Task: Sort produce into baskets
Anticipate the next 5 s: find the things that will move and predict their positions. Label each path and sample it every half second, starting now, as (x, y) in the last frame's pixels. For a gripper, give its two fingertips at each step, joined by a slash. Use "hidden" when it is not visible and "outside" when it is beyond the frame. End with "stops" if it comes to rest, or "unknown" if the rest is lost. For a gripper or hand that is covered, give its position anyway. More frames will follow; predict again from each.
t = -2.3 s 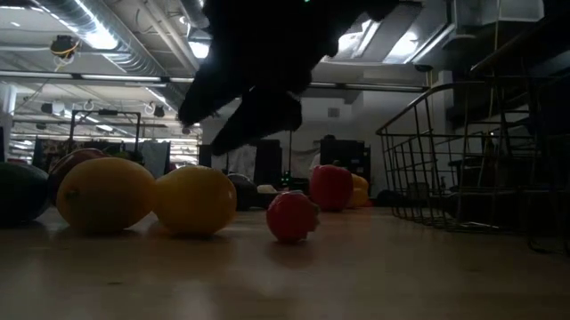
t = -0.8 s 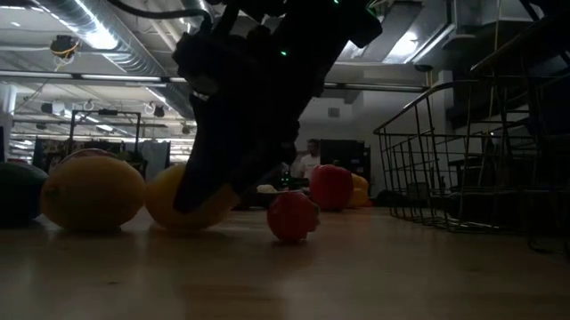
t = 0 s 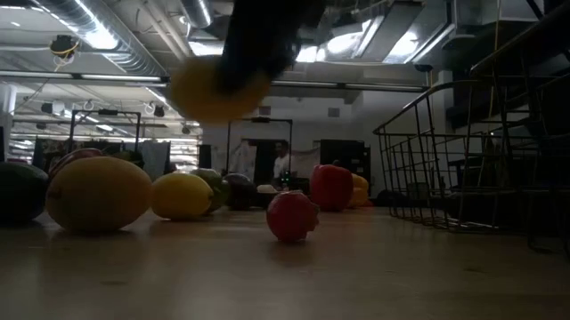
robot's left gripper: outside outside outside outside outside outside outside outside (153, 53)/(177, 19) (96, 120)/(138, 117) (84, 153)/(131, 163)
robot's right gripper: (227, 82)/(235, 101) outside outside outside outside outside outside outside outside outside outside

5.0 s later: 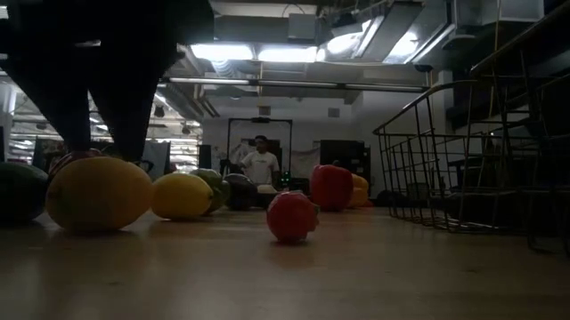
large yellow lemon: (99, 194) (99, 194) (105, 190) (124, 172) hidden hidden hidden hidden hidden hidden hidden
robot's left gripper: (84, 153)/(131, 163) (80, 183)/(125, 204) (95, 188)/(131, 207) (139, 148)/(172, 147) outside outside outside outside outside outside (322, 55)/(351, 17)
robot's right gripper: outside outside outside outside outside outside/(522, 9) outside/(523, 21) outside/(524, 21) outside/(524, 21) outside/(528, 22) outside/(528, 22)

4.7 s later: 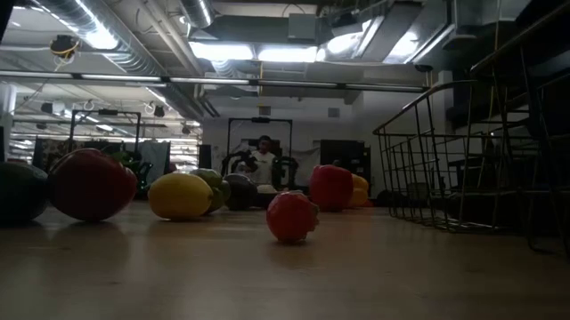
red strawberry: (292, 216) (292, 216) (292, 216) (292, 216) (292, 217) (302, 206) (364, 108) hidden hidden hidden hidden
robot's left gripper: outside (299, 106)/(321, 91) (292, 168)/(311, 178) (284, 202)/(301, 222) (280, 219)/(298, 243) (286, 226)/(296, 237) (349, 154)/(370, 142) outside outside outside outside

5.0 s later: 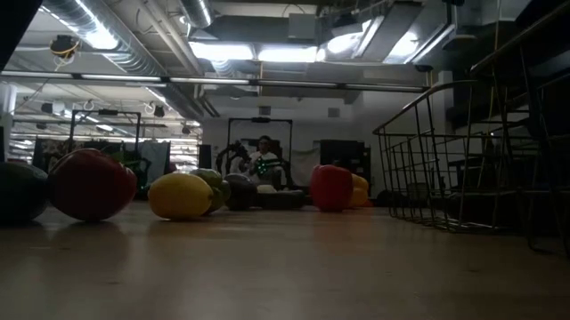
yellow lemon: (181, 196) (181, 196) (181, 196) (181, 196) (181, 196) (181, 196) (181, 196) (181, 196) (181, 196) (178, 195) (176, 183)
robot's left gripper: outside outside (303, 38)/(310, 3) (305, 65)/(316, 36) (300, 91)/(313, 72) (281, 117)/(287, 105) (246, 118)/(239, 109) (205, 155)/(180, 155) (181, 181)/(155, 186) (188, 205)/(163, 214) (178, 202)/(160, 207)

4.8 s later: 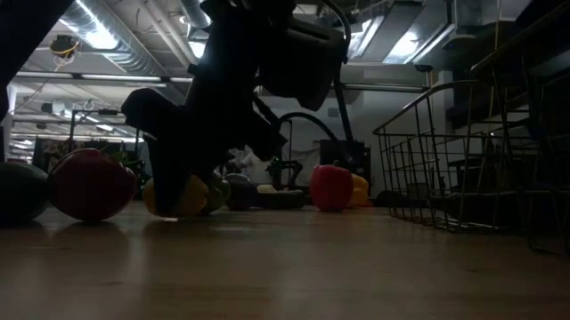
yellow lemon: (175, 195) (178, 170) (299, 67) hidden hidden hidden hidden hidden hidden hidden hidden
robot's left gripper: (182, 204)/(162, 212) (182, 182)/(166, 177) (305, 97)/(313, 55) outside outside outside outside outside outside (409, 16)/outside (357, 66)/(368, 51)
robot's right gripper: outside/(528, 23) outside/(528, 23) outside/(528, 23) outside/(528, 23) outside/(528, 23) outside/(528, 24) outside/(528, 23) outside/(528, 24) outside/(528, 24) outside/(521, 1) (457, 32)/(446, 53)

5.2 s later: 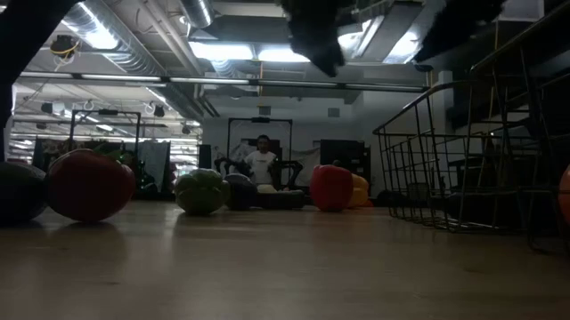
robot's left gripper: (335, 76)/(342, 65) (290, 57)/(293, 41) (245, 64)/(248, 47) (226, 96)/(229, 81) (224, 105)/(226, 92) (218, 84)/(218, 65) (216, 80)/(215, 59) stops
robot's right gripper: (425, 46)/(418, 62) (375, 56)/(373, 71) (341, 103)/(343, 113) (299, 97)/(304, 108) (266, 127)/(272, 132) (280, 175)/(287, 174) (282, 186)/(288, 185) (284, 195)/(290, 192) (289, 196)/(292, 194) (291, 196)/(293, 196) (282, 195)/(284, 195)

